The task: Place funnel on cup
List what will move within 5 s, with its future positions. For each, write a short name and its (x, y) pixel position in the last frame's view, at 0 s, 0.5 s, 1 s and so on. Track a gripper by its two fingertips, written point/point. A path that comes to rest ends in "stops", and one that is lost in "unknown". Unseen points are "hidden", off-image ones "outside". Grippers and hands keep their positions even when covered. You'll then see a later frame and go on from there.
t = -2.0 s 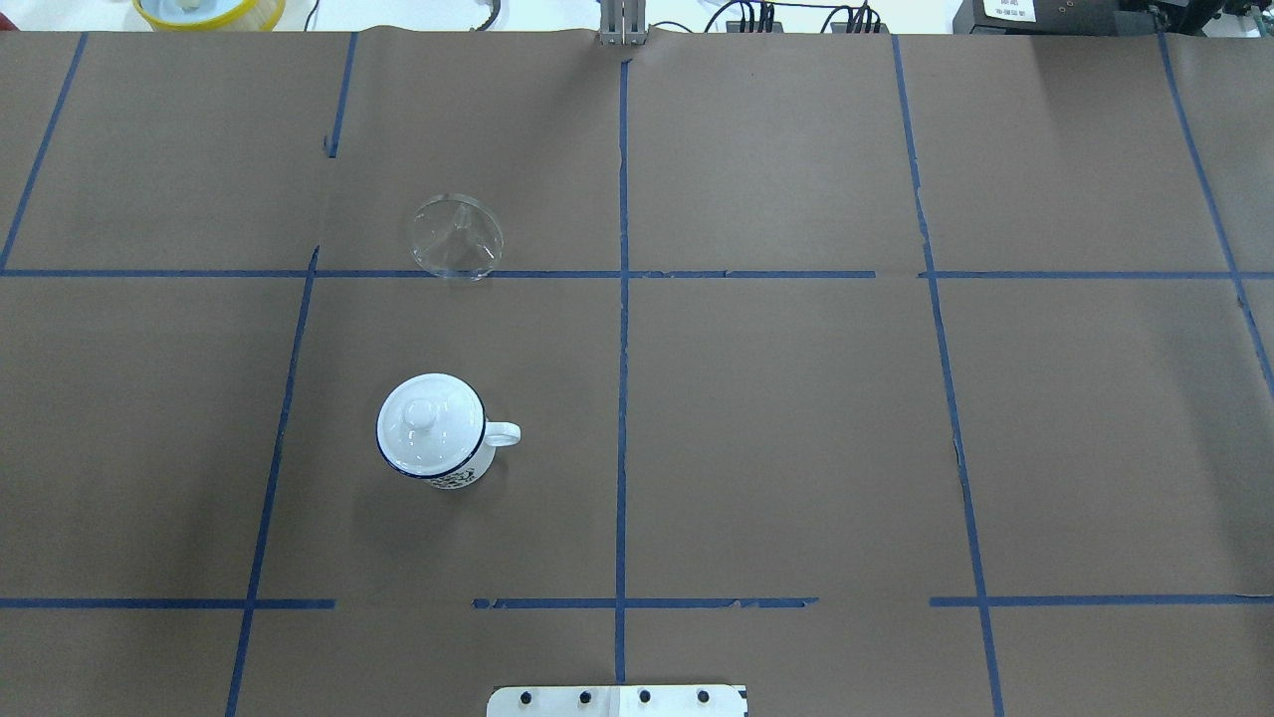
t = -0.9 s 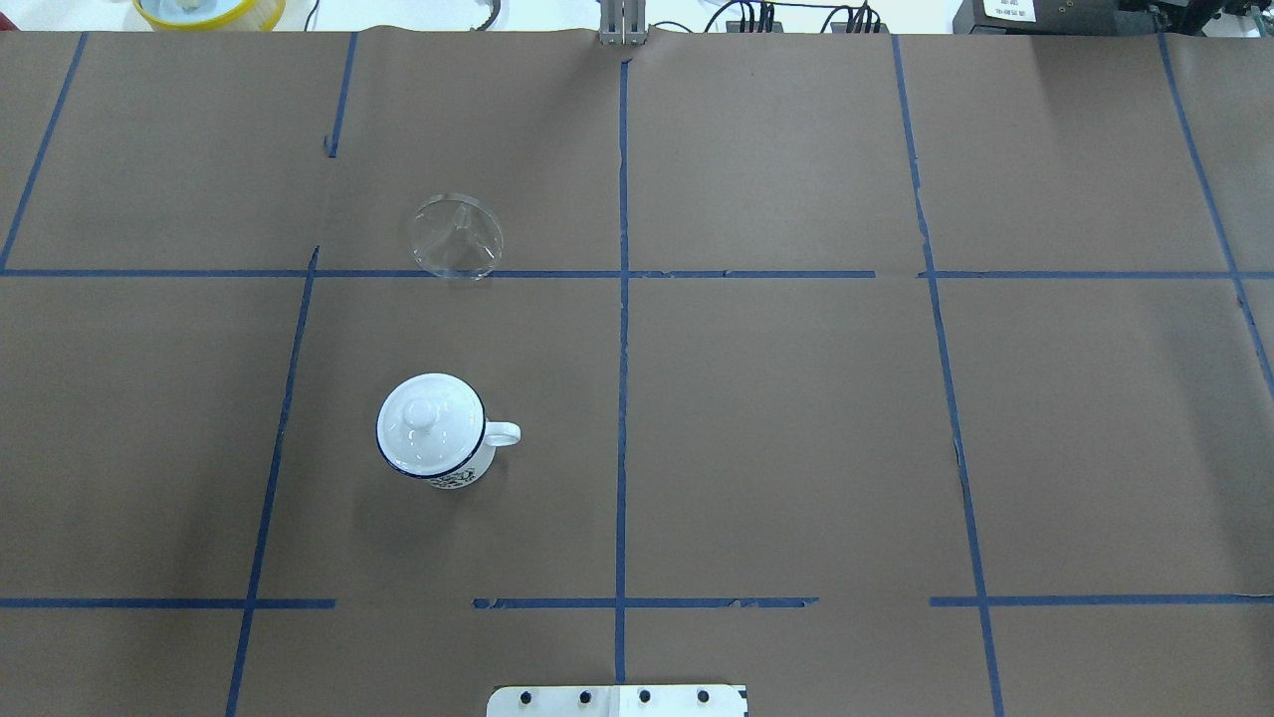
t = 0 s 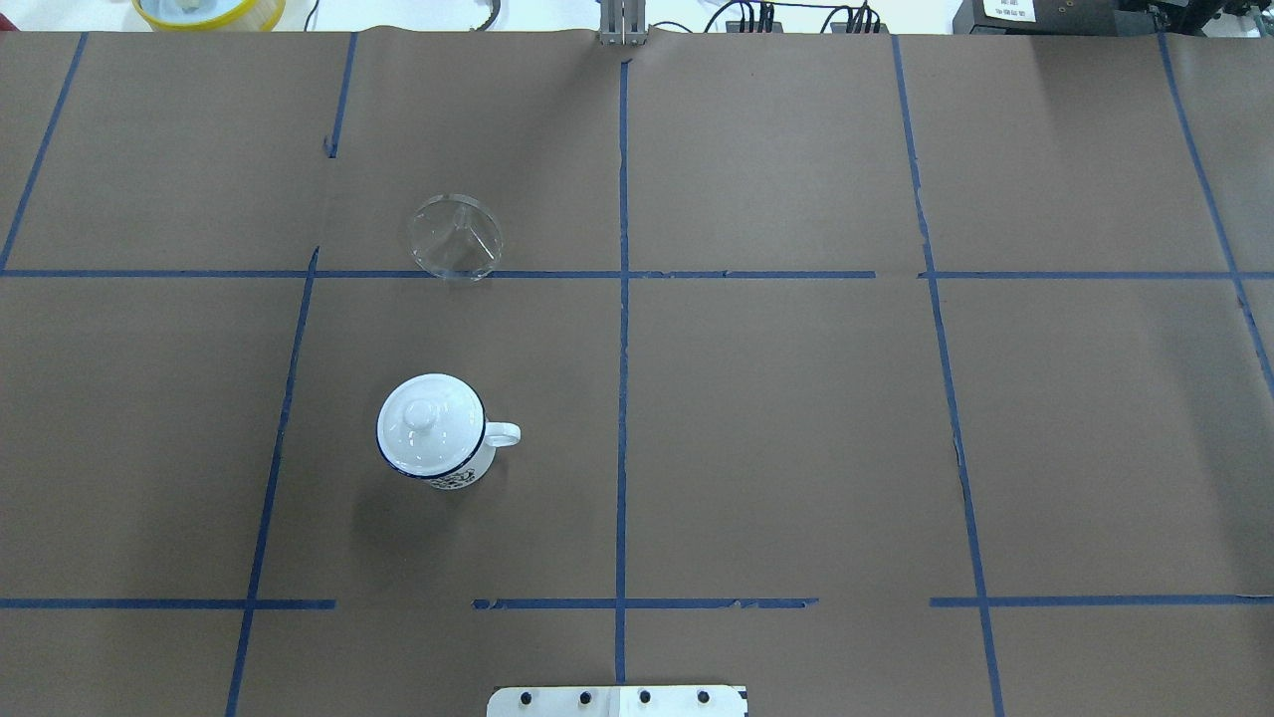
white round lid: (430, 424) (430, 424) (430, 424) (430, 424) (430, 424) (430, 424) (430, 424) (434, 427) (413, 393) (347, 407) (291, 460)
robot's left gripper: outside (199, 278)/(283, 244) (363, 375)/(450, 339) (376, 402)/(459, 370) (379, 408)/(455, 379) (387, 412)/(453, 386) (393, 423)/(456, 400) (411, 423)/(444, 410) (393, 391)/(426, 377) (312, 390)/(347, 374) (259, 461)/(292, 448)

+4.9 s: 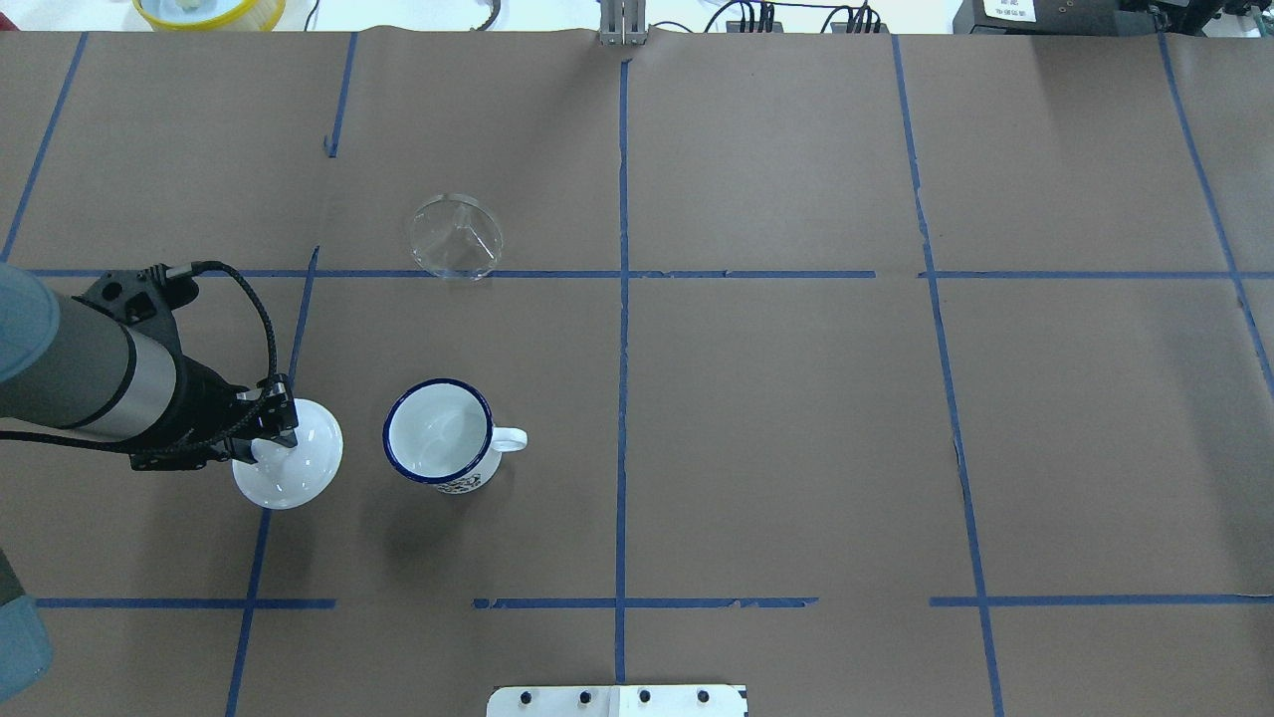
white round lid: (287, 452) (311, 495) (324, 517) stops
robot's left gripper: (262, 450)/(295, 436) (292, 505)/(322, 492) (301, 521)/(331, 509) (282, 523)/(343, 498) (257, 445)/(332, 400) (356, 356)/(406, 291) (427, 266)/(444, 189) (444, 237)/(442, 161) (442, 230)/(440, 158) (445, 220)/(445, 160) (447, 215)/(447, 176)

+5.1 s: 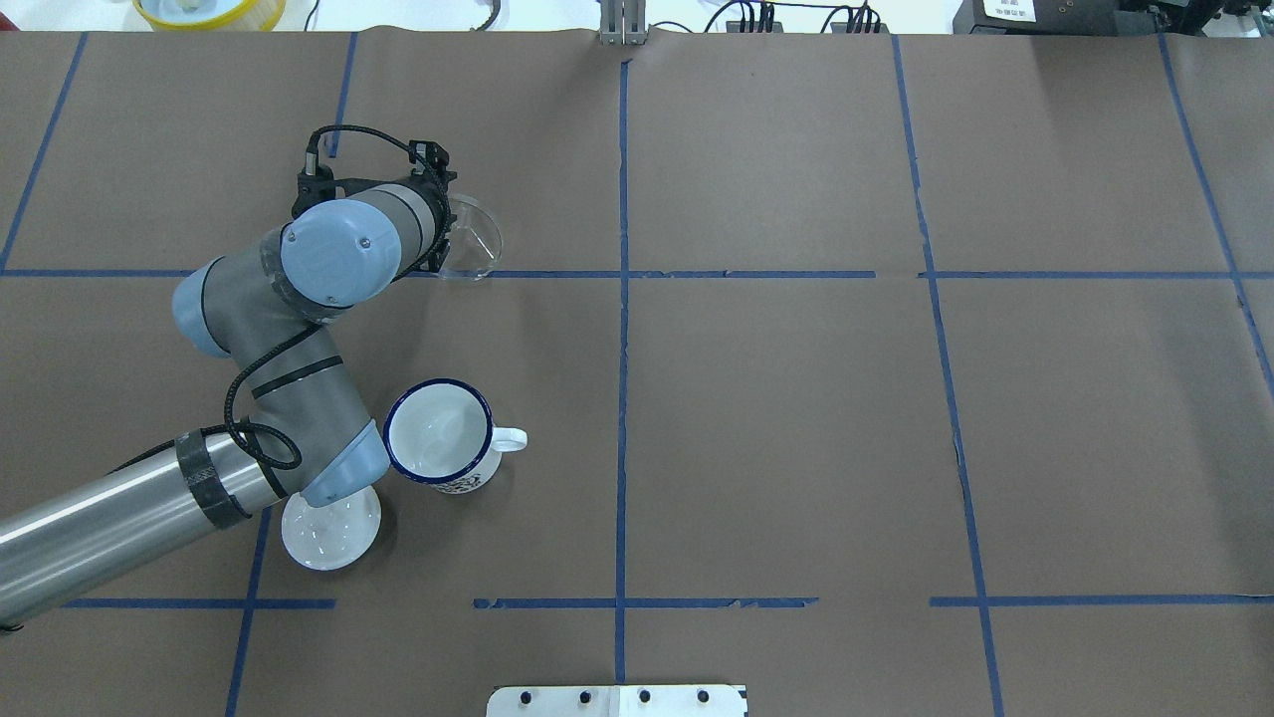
clear glass funnel: (456, 237) (456, 237) (450, 237) (442, 213) (410, 301) (395, 355) (402, 376) (412, 403) (423, 430) stops
robot's left gripper: (448, 215)/(448, 178) (451, 211)/(451, 188) (456, 187)/(456, 182) (450, 161)/(451, 156) (436, 263)/(438, 259) (436, 316)/(439, 312) (446, 354)/(449, 350) (457, 389)/(460, 386) (458, 400)/(462, 397) (465, 409)/(469, 406) (468, 407)/(471, 405)

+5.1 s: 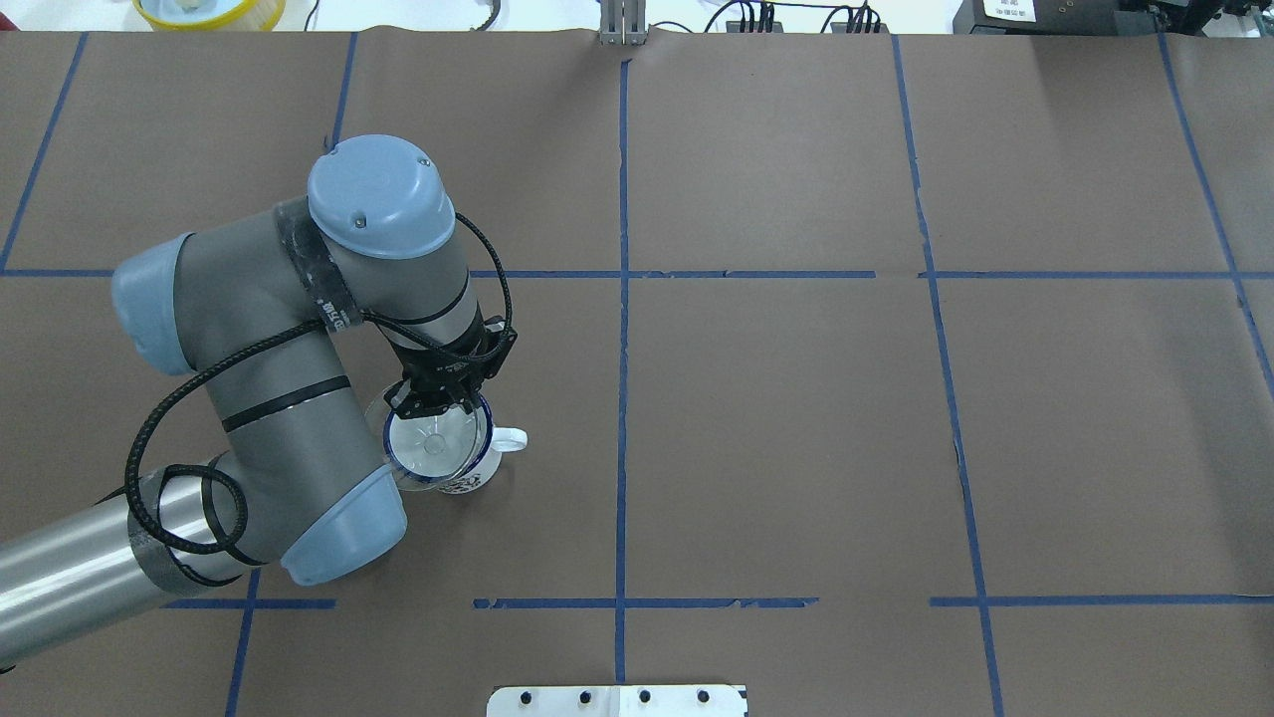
robot's left gripper: (468, 407)/(472, 404) (472, 405)/(476, 402) (474, 404)/(478, 402) (478, 402)/(481, 400) (479, 403)/(482, 401) (475, 407)/(484, 401) (437, 410)/(505, 368) (322, 292)/(409, 262) (67, 182)/(166, 180) outside outside

